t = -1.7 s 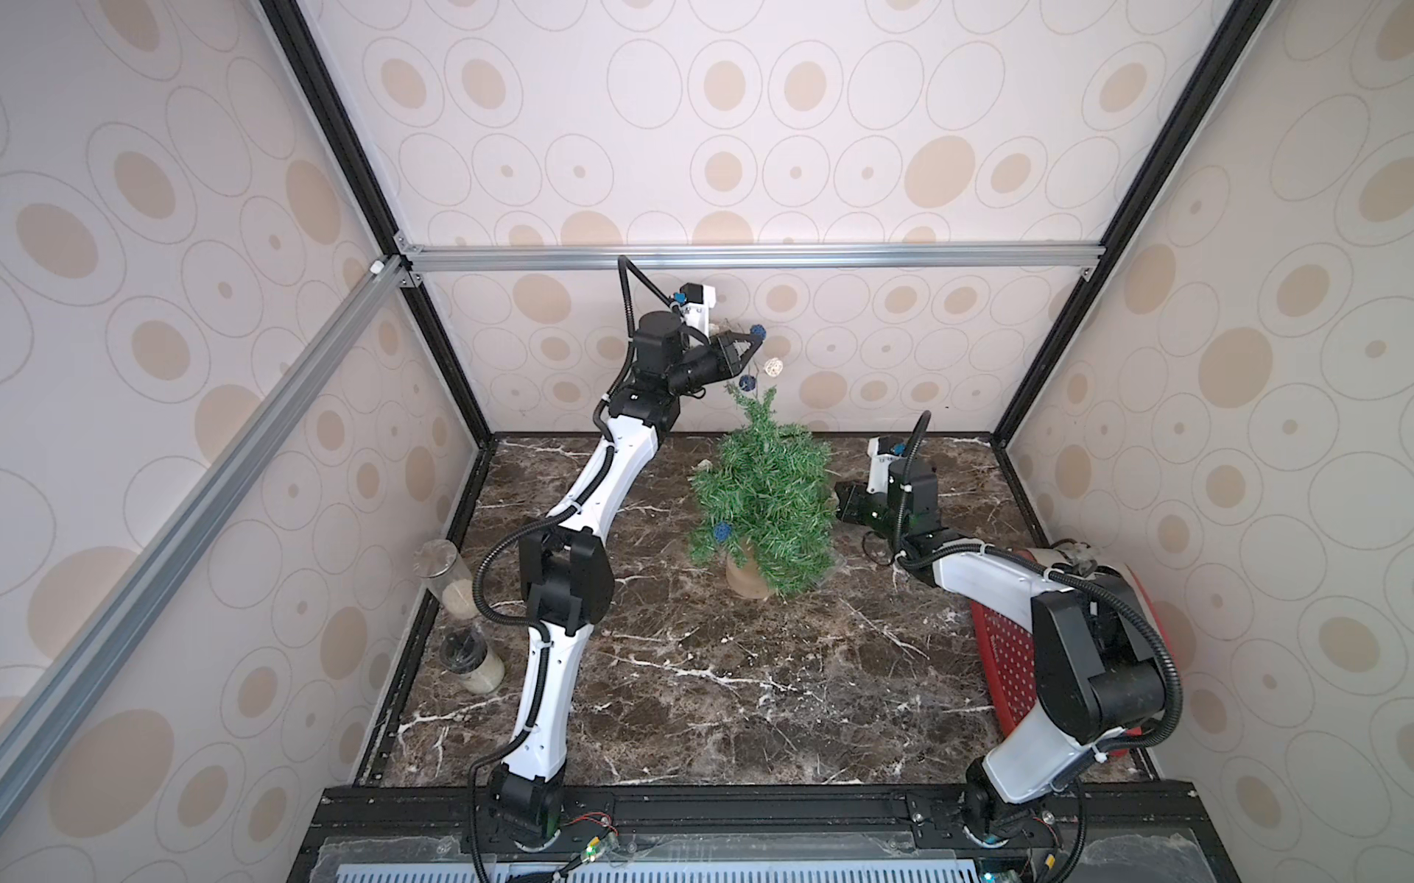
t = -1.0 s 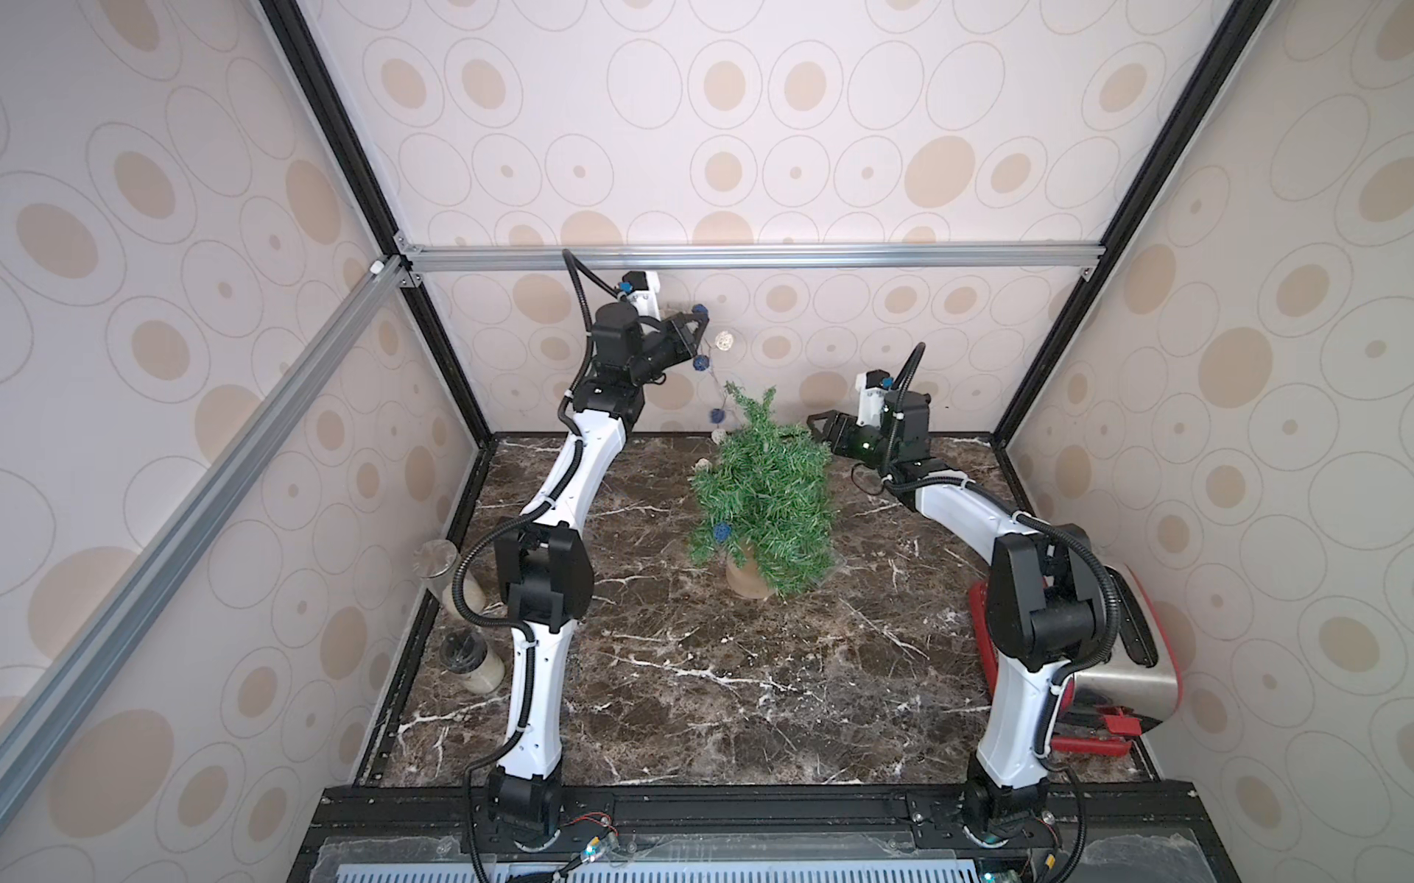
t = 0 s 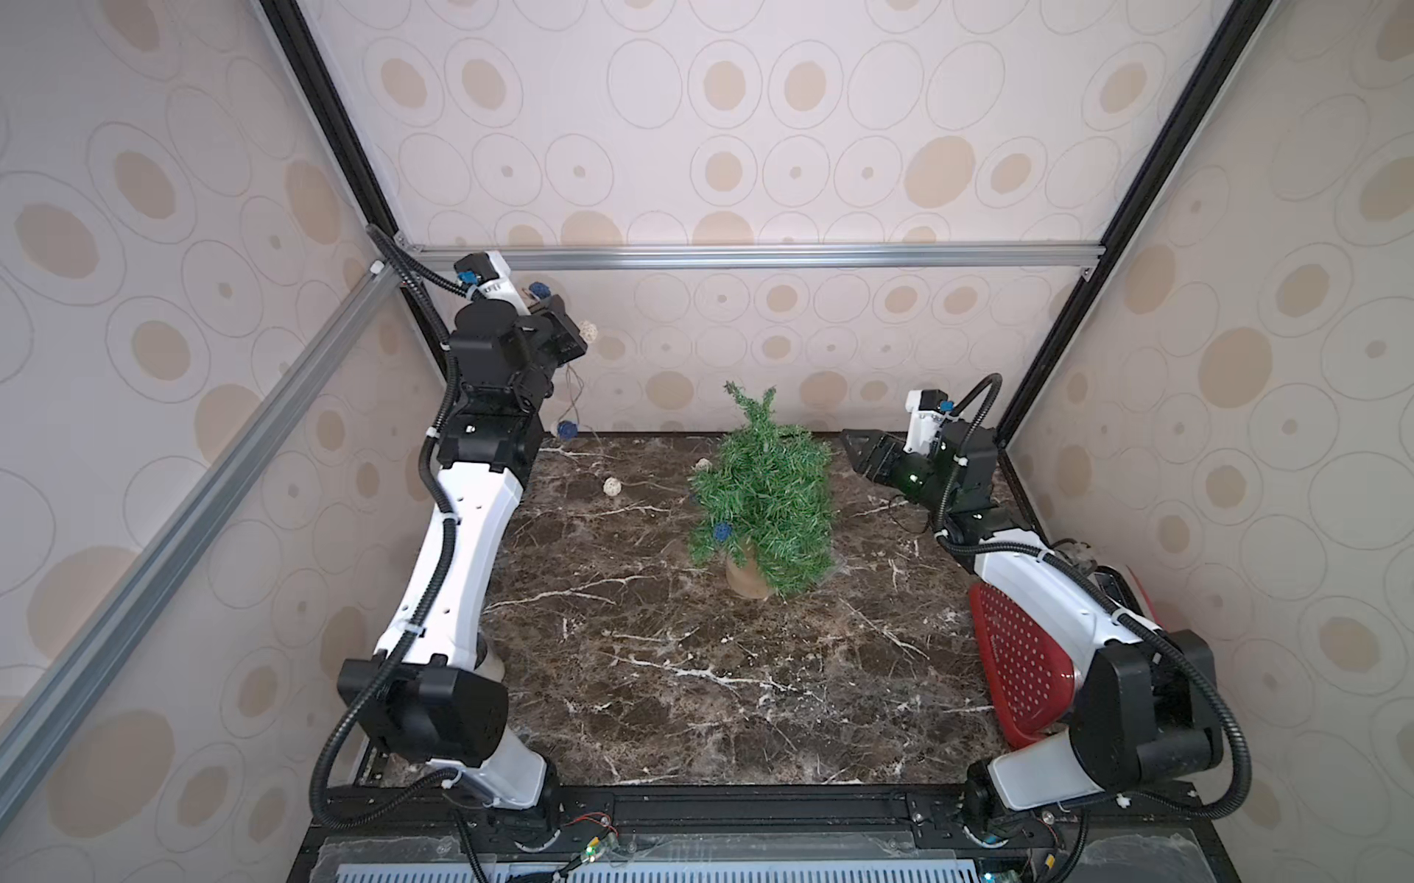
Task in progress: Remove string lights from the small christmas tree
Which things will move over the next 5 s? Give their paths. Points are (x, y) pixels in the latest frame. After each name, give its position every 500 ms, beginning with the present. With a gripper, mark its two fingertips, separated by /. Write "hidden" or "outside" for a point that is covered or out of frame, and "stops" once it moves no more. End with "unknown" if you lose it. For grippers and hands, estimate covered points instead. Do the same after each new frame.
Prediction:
blue and white ball string lights: (608, 433) (586, 437) (580, 434) (586, 442) (609, 479) (626, 507) (621, 498) (622, 478) stops
robot's left gripper: (557, 301)/(558, 301) (486, 316)/(488, 315) (472, 302)/(473, 301) (483, 301)/(485, 301) (530, 361)/(531, 360) (561, 434)/(563, 434) (544, 396)/(546, 395) (564, 384)/(566, 384) (571, 380)/(573, 379) (564, 396)/(588, 384) (529, 459)/(571, 434)
robot's right gripper: (843, 433)/(866, 440) (834, 441)/(859, 443) (787, 476)/(810, 464) (714, 517)/(734, 486) (714, 504)/(742, 478) (749, 481)/(779, 465) (685, 497)/(711, 469) (568, 507)/(601, 479) (574, 468)/(605, 448) (581, 445)/(581, 445) (586, 421)/(586, 421)

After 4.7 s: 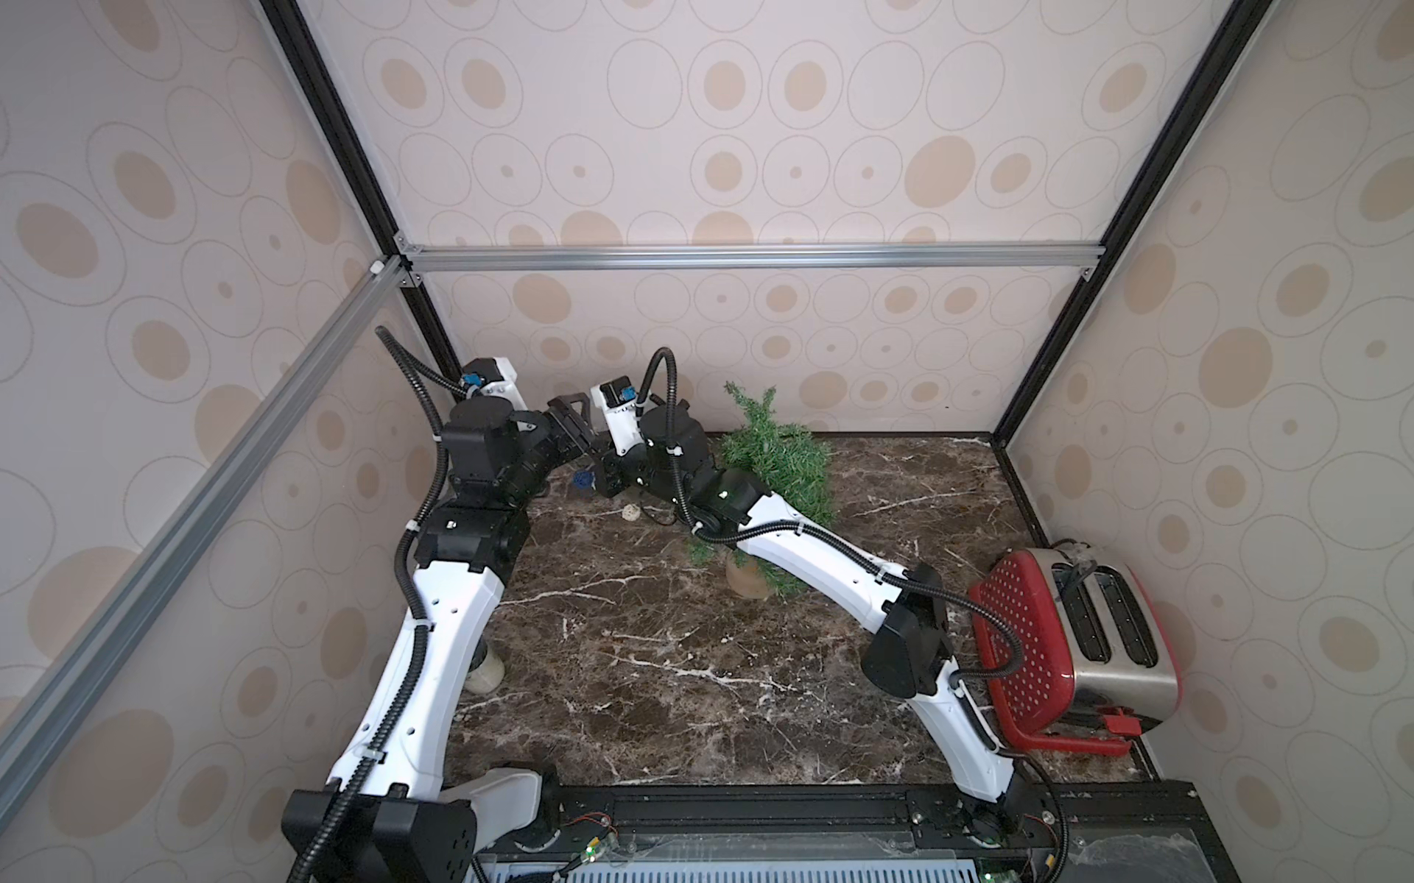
blue and white ball string lights: (630, 481) (631, 477) (632, 473) (633, 469) (637, 463) (642, 457) (650, 457) stops
robot's left gripper: (553, 415)/(584, 398) (533, 486)/(574, 460) (594, 502)/(638, 481) (614, 467)/(637, 456) (611, 456)/(654, 438) (601, 480)/(645, 465) (628, 479)/(680, 474) (639, 445)/(670, 442) (650, 426)/(652, 426) (623, 367)/(624, 366) (615, 354)/(616, 353)
robot's right gripper: (580, 438)/(580, 438) (593, 414)/(593, 414) (596, 414)/(596, 414) (595, 418)/(595, 418) (606, 407)/(606, 407) (619, 398)/(619, 398) (622, 397)/(622, 397) (622, 403)/(622, 403) (616, 393)/(634, 392) (648, 402)/(676, 398) (665, 409)/(693, 402)

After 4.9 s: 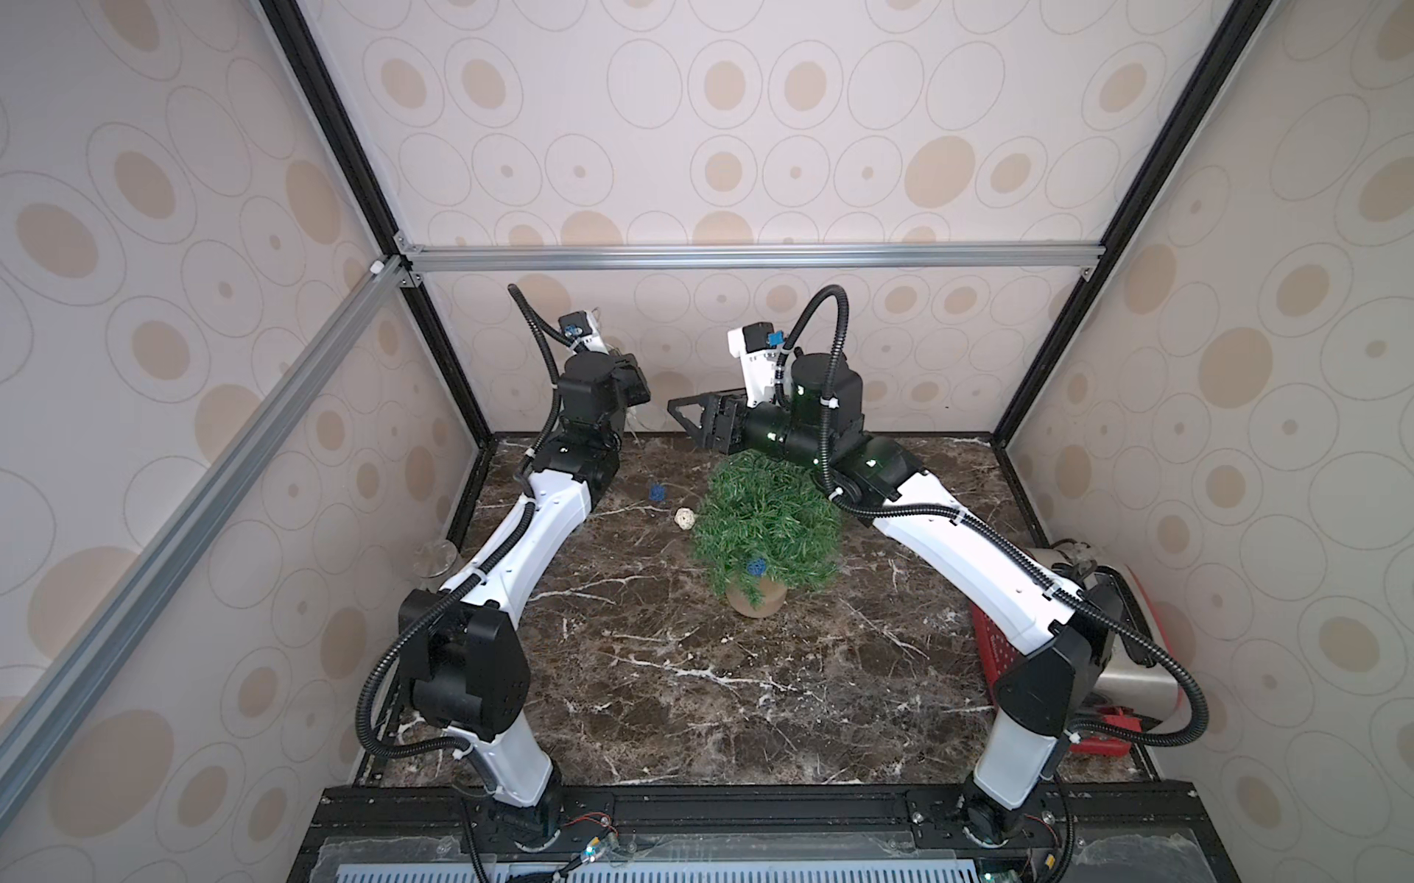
blue and white ball string lights: (656, 464) (658, 472) (647, 475) (635, 468) (639, 470) (632, 450) (625, 430) (619, 411) (614, 401) (612, 399) (630, 430)
robot's left gripper: (615, 353)/(616, 353) (610, 359)/(611, 358) (601, 373)/(602, 373) (599, 378)/(600, 377) (605, 389)/(607, 388) (602, 367)/(603, 367) (592, 319)/(593, 319) (590, 306)/(591, 305) (584, 289)/(585, 288) (585, 289)/(586, 288) (603, 325)/(604, 325)
robot's right gripper: (666, 406)/(695, 399) (664, 441)/(693, 430) (672, 466)/(701, 449) (685, 494)/(716, 469) (667, 436)/(702, 409) (654, 471)/(684, 440) (654, 516)/(688, 481) (635, 518)/(669, 489) (649, 505)/(655, 500) (654, 479)/(654, 479) (690, 524)/(690, 524)

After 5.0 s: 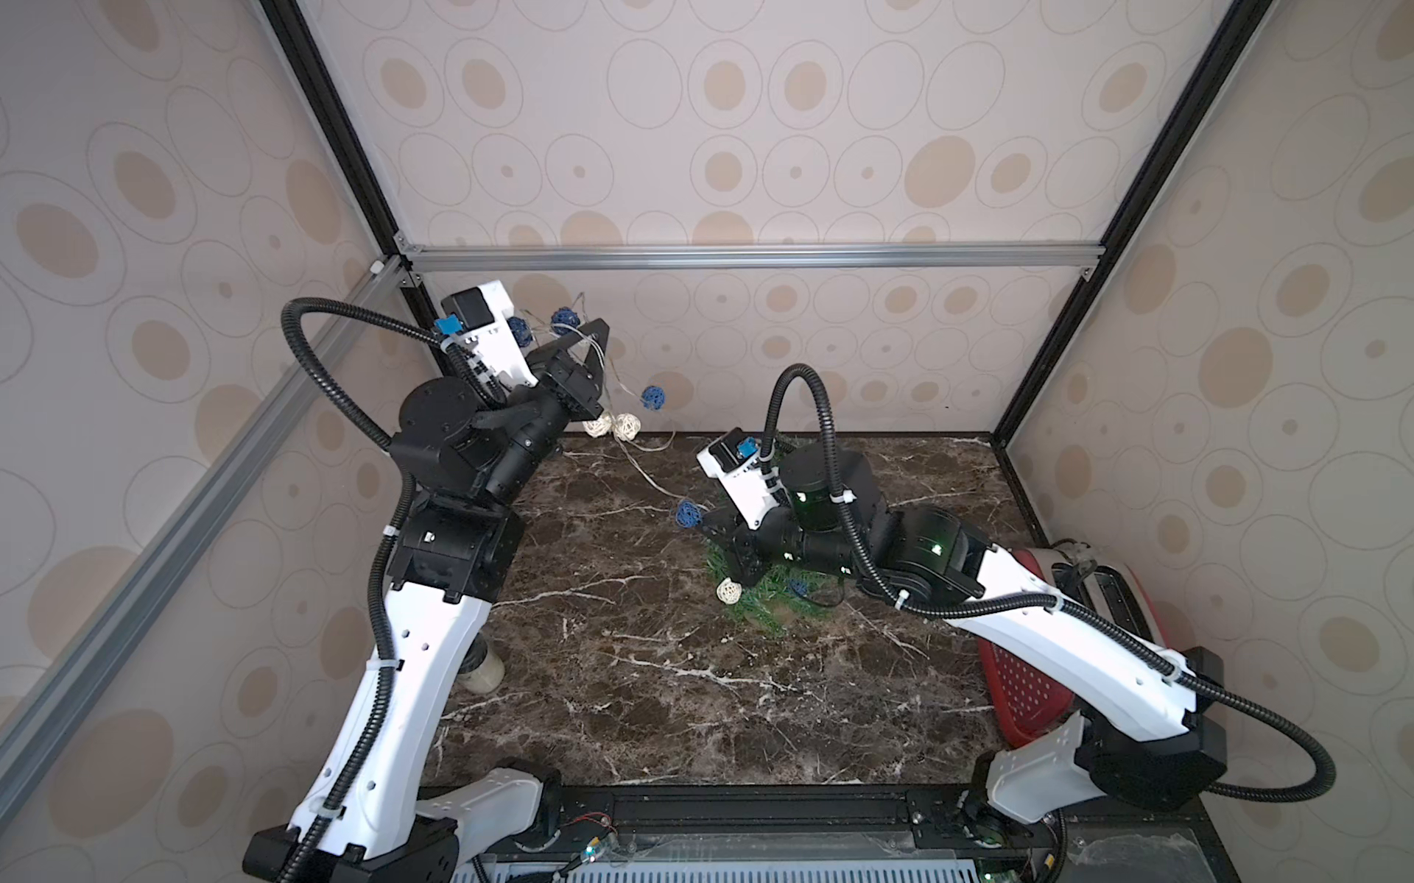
blue and white ball string lights: (630, 430) (665, 459) (729, 483) (709, 500) (724, 510) (776, 502) (808, 487) (818, 483) (825, 483) (839, 479) (871, 450)
robot's left gripper: (603, 325)/(604, 325) (642, 361)/(643, 361) (702, 388)/(703, 388) (689, 388)/(691, 388) (696, 399)/(697, 399) (733, 401)/(735, 401) (751, 406)/(752, 406) (757, 409)/(758, 409) (755, 405)/(756, 405) (762, 407)/(764, 408) (803, 390)/(805, 391)
robot's right gripper: (690, 524)/(690, 524) (755, 558)/(755, 558) (835, 564)/(835, 564) (742, 635)/(742, 635) (794, 647)/(794, 647) (912, 572)/(912, 572) (956, 523)/(956, 523) (948, 468)/(948, 468) (960, 518)/(960, 518) (975, 496)/(975, 496) (1030, 455)/(1030, 455)

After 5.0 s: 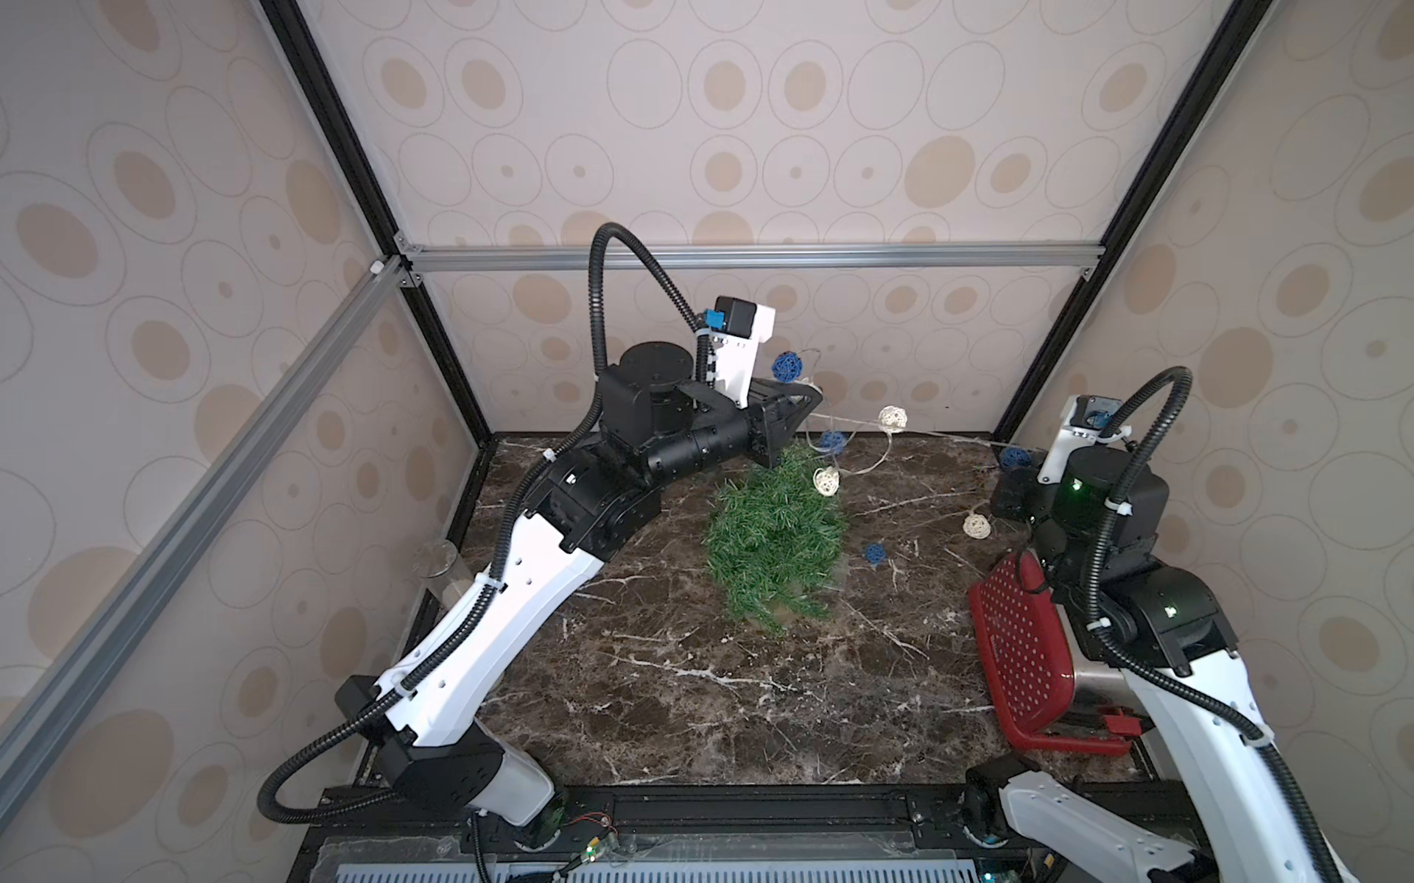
blue and white ball string lights: (873, 448) (873, 456) (853, 414) (843, 421) (867, 445) (882, 464) (882, 488) (914, 577) (892, 614) (877, 605) (877, 605)
robot's left gripper: (809, 387)/(811, 388) (841, 391)/(843, 392) (818, 368)/(820, 368) (822, 389)/(824, 389) (849, 387)/(851, 388) (892, 372)/(894, 373) (912, 401)/(914, 401) (960, 533)/(961, 534) (899, 543)/(960, 589) (795, 420)/(872, 457) (550, 480)/(610, 478)
robot's right gripper: (1033, 454)/(1033, 454) (984, 483)/(984, 483) (938, 354)/(938, 354) (879, 375)/(879, 375) (926, 441)/(926, 441) (923, 468)/(965, 486) (942, 470)/(986, 493) (992, 437)/(1033, 467) (986, 437)/(1026, 467) (953, 447)/(998, 480) (928, 449)/(971, 478)

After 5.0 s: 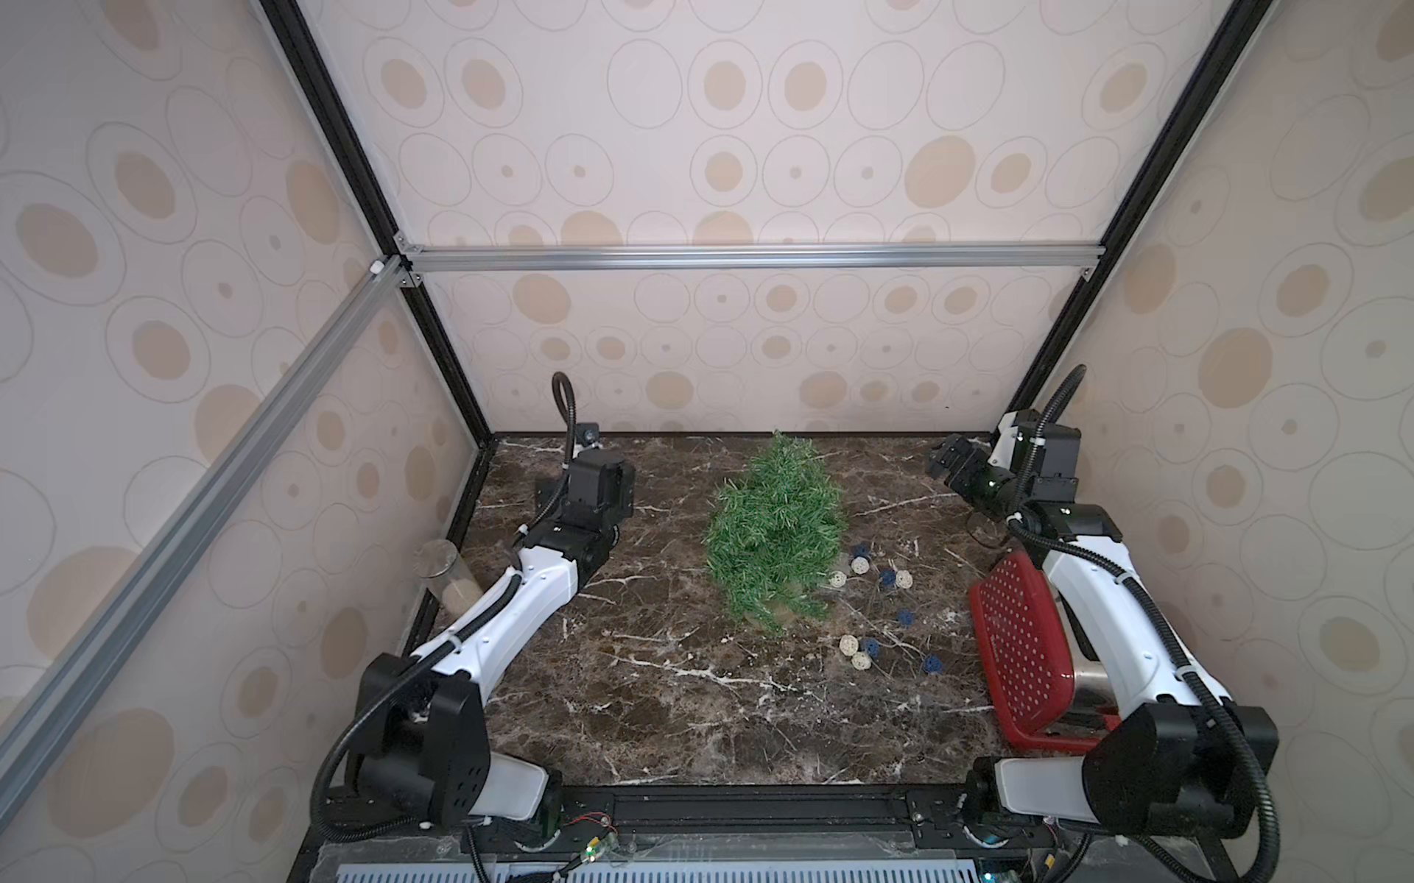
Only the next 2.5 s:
robot's left gripper: (550, 481)/(610, 479) (505, 567)/(560, 559) (510, 554)/(566, 544) stops
robot's right gripper: (928, 449)/(971, 478) (927, 454)/(970, 483) (913, 461)/(962, 481) (896, 523)/(953, 522) (895, 566)/(948, 563) (903, 552)/(957, 552)

